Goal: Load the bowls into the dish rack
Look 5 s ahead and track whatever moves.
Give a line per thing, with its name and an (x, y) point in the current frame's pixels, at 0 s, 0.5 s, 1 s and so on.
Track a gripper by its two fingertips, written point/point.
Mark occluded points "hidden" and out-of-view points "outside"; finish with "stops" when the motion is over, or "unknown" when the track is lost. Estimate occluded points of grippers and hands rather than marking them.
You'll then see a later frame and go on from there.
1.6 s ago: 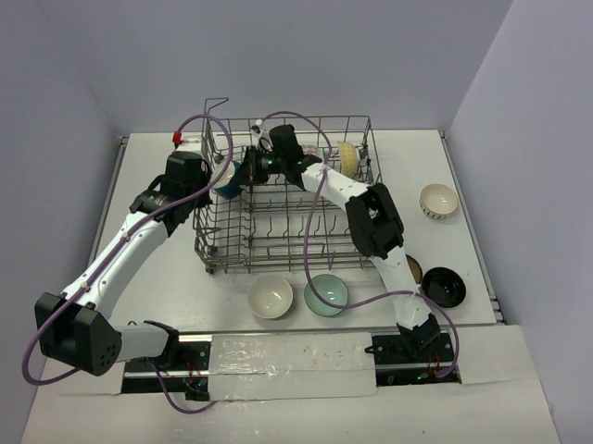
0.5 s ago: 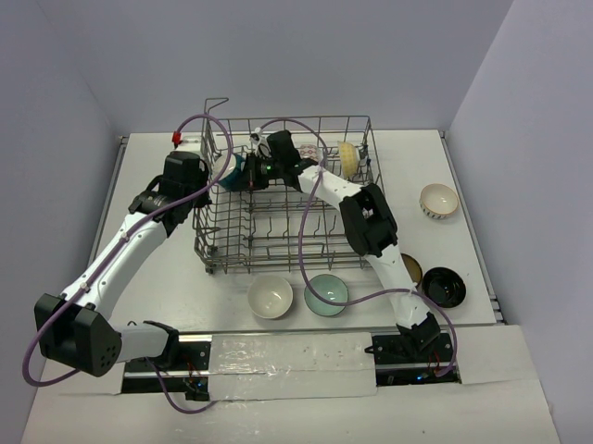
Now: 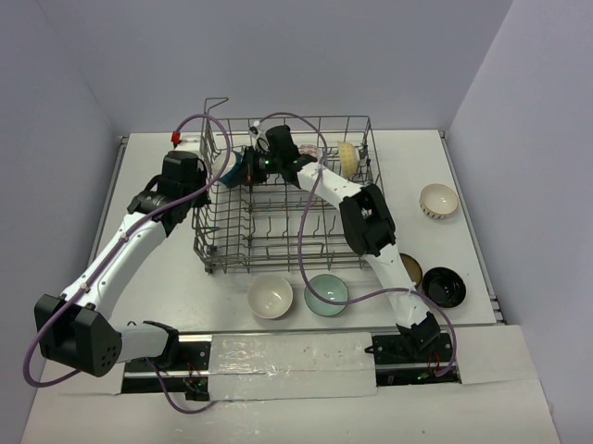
robot's left gripper: (200, 192)/(200, 192) (187, 191)/(200, 190) (162, 180)/(201, 175) (215, 182)/(255, 190) (267, 206)/(299, 226) (293, 241)/(314, 270) (305, 251)/(321, 282) (289, 237)/(313, 264) (289, 217)/(317, 243) (218, 172)/(260, 180) (174, 187)/(214, 184)
robot's right gripper: (230, 181)/(230, 181) (231, 183)/(232, 184) (235, 150)/(238, 150) (292, 144)/(297, 143) (335, 175)/(342, 174) (344, 192)/(353, 192) (356, 190)/(364, 190) (352, 190)/(360, 190) (354, 187)/(362, 187) (368, 179)/(377, 181) (371, 179)/(381, 182)

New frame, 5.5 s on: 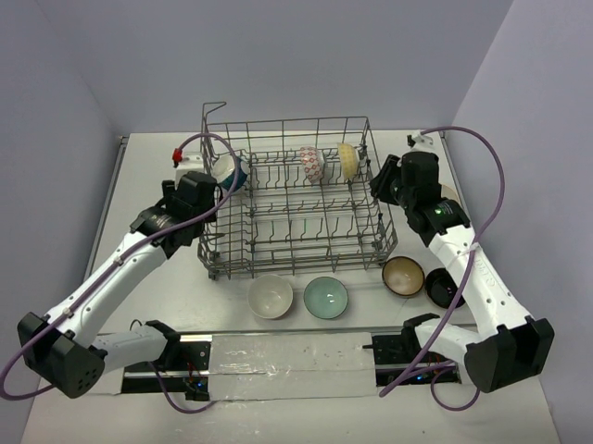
brown patterned bowl: (403, 277) (403, 277) (403, 277) (403, 277) (403, 277) (403, 277) (402, 279) (399, 281) (396, 284) (389, 285) (378, 275)
robot's left gripper: (181, 208)/(203, 206) (206, 203)/(206, 203) (205, 197)/(205, 197) stops
robot's right gripper: (372, 181)/(382, 184) (389, 181)/(398, 186) (396, 206)/(403, 210) (400, 225)/(406, 228) (379, 256)/(386, 259) (381, 271)/(389, 274) (380, 277)/(387, 281) (377, 274)/(381, 276) (377, 276)/(381, 277) (372, 272)/(373, 272) (367, 257)/(368, 258)

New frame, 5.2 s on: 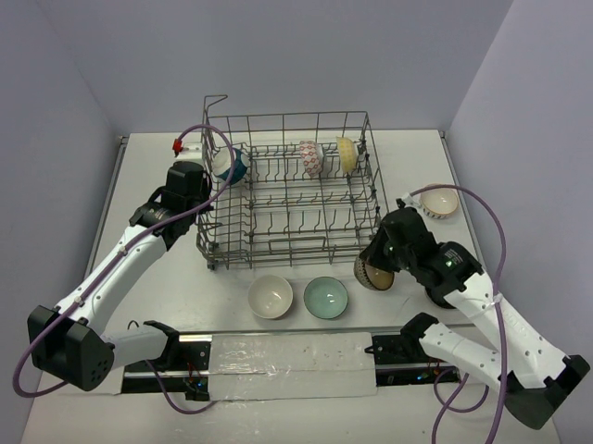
brown patterned bowl: (374, 271) (346, 240) (298, 212) (257, 192) (232, 188) (225, 196) (226, 206) stops
robot's right gripper: (362, 254)/(363, 254) (329, 231)/(330, 231) (283, 179)/(284, 179) (246, 185)/(247, 185) (227, 176)/(228, 176) (220, 179)/(221, 180) (230, 195)/(230, 196) (247, 194)/(248, 195) (259, 201)/(262, 204) (250, 207)/(251, 207) (234, 224)/(235, 224)

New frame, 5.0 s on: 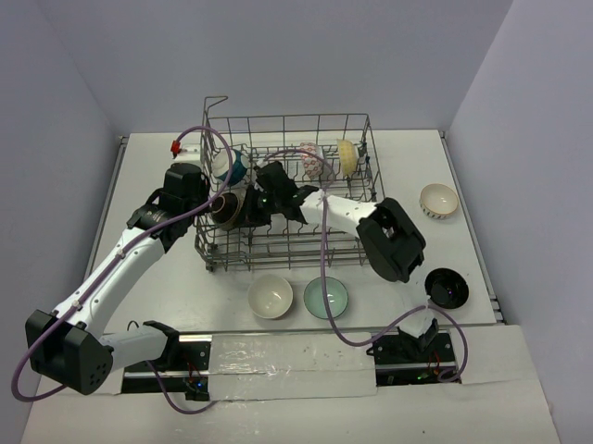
brown patterned bowl: (227, 210) (227, 204) (229, 194) stops
robot's right gripper: (234, 224)/(235, 224) (229, 220)/(230, 220) (233, 209)/(233, 210) (234, 211)/(237, 211) (236, 190)/(241, 190) (317, 175)/(323, 176) (342, 212)/(347, 212) (288, 286)/(292, 281) (266, 313)/(269, 307) (259, 321)/(263, 315) (255, 315)/(257, 312)

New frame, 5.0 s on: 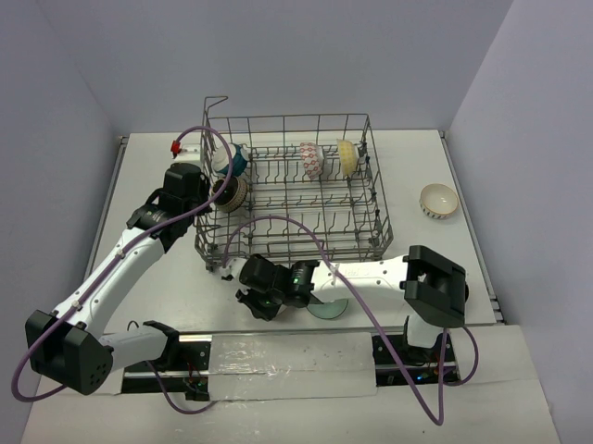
red bowl with white interior: (268, 296) (255, 297) (242, 280) (251, 224) (263, 197) (249, 203) (231, 210) (228, 228) (222, 235) (228, 238) (230, 242)
robot's right gripper: (255, 315)/(257, 312) (247, 312)/(248, 310) (236, 299)/(236, 297) (248, 228)/(249, 227) (254, 194)/(255, 194) (242, 195)/(242, 195) (226, 201)/(227, 201) (224, 213)/(224, 213) (224, 218)/(224, 219) (237, 221)/(238, 223) (248, 231)/(252, 233)

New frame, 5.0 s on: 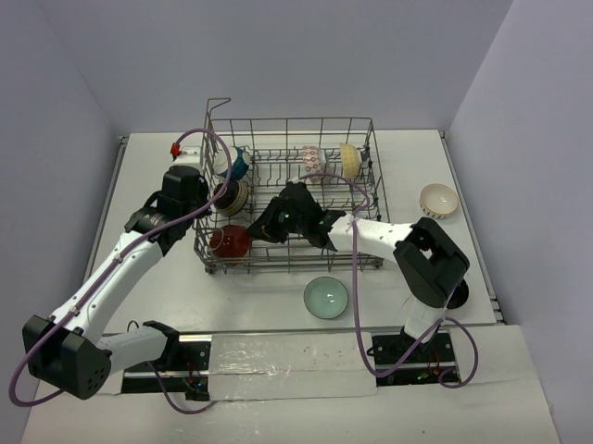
red bowl with white interior: (230, 242) (238, 250) (241, 250) (240, 250) (240, 250) (234, 249) (228, 248) stops
robot's right gripper: (247, 230)/(251, 233) (252, 229)/(257, 232) (252, 232)/(263, 236) (246, 244)/(268, 251) (243, 256)/(266, 264) (240, 251)/(262, 260) (231, 239)/(249, 247) (232, 239)/(250, 245) (236, 244)/(255, 248) (229, 245)/(248, 249) (226, 243)/(246, 247)

